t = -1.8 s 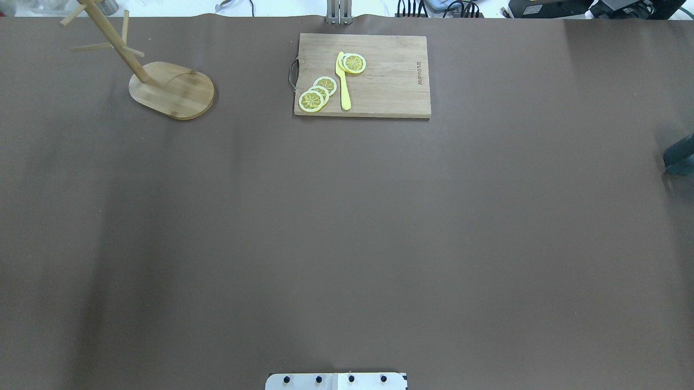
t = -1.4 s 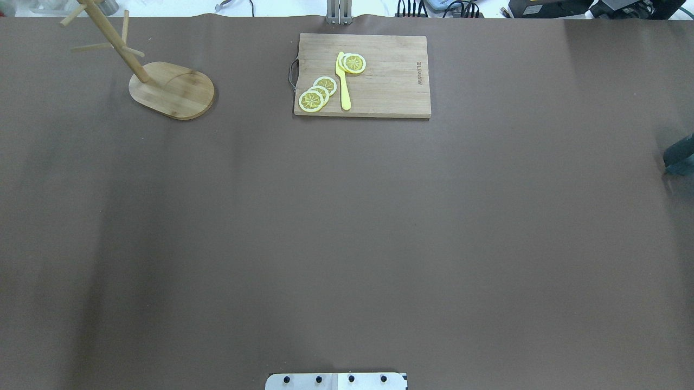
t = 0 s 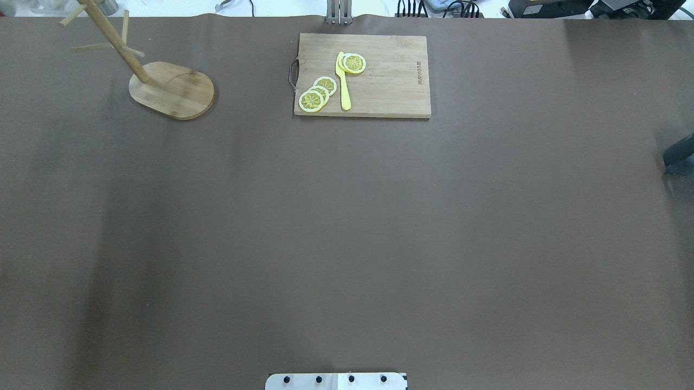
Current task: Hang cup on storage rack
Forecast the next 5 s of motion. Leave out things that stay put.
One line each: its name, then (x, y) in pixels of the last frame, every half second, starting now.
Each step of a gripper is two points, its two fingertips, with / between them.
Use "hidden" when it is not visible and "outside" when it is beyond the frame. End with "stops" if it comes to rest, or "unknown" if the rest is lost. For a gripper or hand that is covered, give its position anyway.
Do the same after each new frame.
dark teal mug: (690, 153) (690, 153) (690, 153) (690, 153) (690, 153) (650, 143) (546, 150) (456, 174) (370, 199) (316, 215) (316, 216)
robot's left gripper: outside outside outside outside outside outside outside outside outside/(14, 164) (80, 136)/(99, 161) (200, 152)/(220, 179)
robot's right gripper: outside outside outside outside outside (682, 138)/(683, 138) (563, 152)/(565, 152) (428, 191)/(429, 192) (354, 217)/(355, 217) (333, 225)/(335, 226) (325, 203)/(358, 220)

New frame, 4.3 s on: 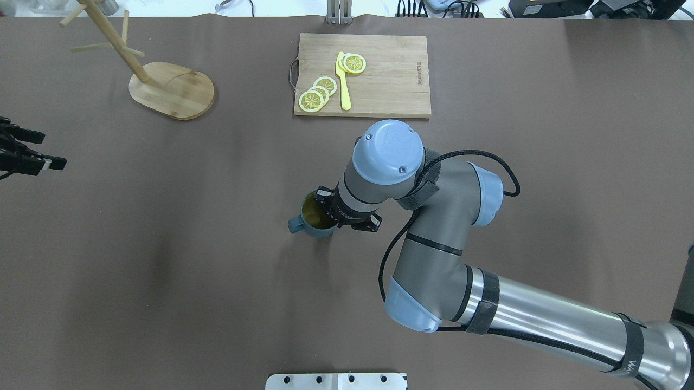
dark teal mug: (317, 215) (316, 215) (316, 216) (316, 217) (316, 217) (316, 217) (316, 217) (316, 217) (316, 217) (316, 214) (301, 183)
robot's left gripper: (44, 139)/(64, 164) (154, 138)/(174, 164) (240, 182)/(259, 212) (265, 207)/(282, 240) (276, 213)/(293, 243) (282, 213)/(296, 241) (279, 206)/(293, 234) (282, 205)/(294, 230) (287, 216)/(297, 238) (292, 224)/(297, 234) (287, 206)/(291, 212)
robot's right gripper: (337, 223)/(339, 224) (322, 218)/(342, 228) (373, 172)/(415, 191) (481, 158)/(523, 166) (581, 156)/(622, 157) (611, 163)/(652, 163) stops

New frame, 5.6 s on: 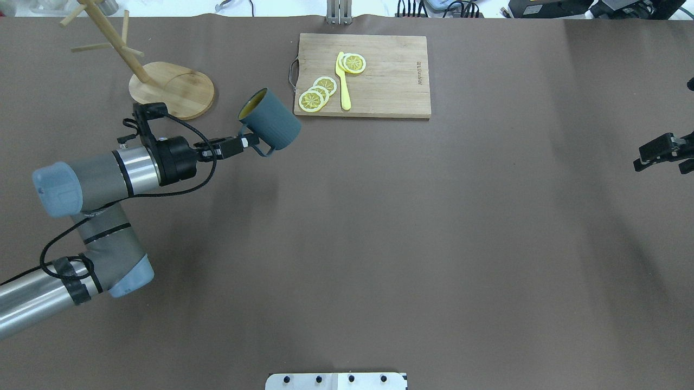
dark teal mug: (270, 121) (227, 66) (170, 7) hidden hidden hidden (121, 0) (121, 0) (123, 3) stops
robot's left gripper: (252, 138)/(256, 138) (196, 66)/(197, 59) (161, 16)/(159, 6) outside outside outside outside outside outside (125, 17)/outside (112, 18)/outside
robot's right gripper: (638, 168)/(680, 170) (666, 174)/outside (681, 177)/outside (684, 180)/outside (684, 181)/outside (682, 181)/outside (680, 180)/outside (678, 177)/outside stops

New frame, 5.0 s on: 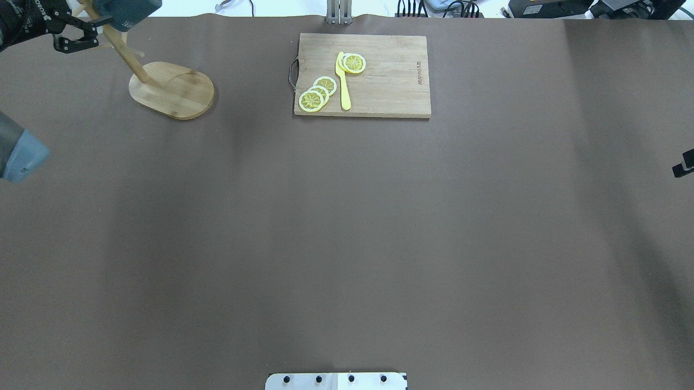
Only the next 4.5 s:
robot's left gripper: (112, 18)/outside (35, 29)/(47, 1) outside outside outside outside outside outside stops
robot's right gripper: (677, 173)/outside (680, 171)/outside (683, 168)/outside (690, 165)/outside outside outside outside outside stops

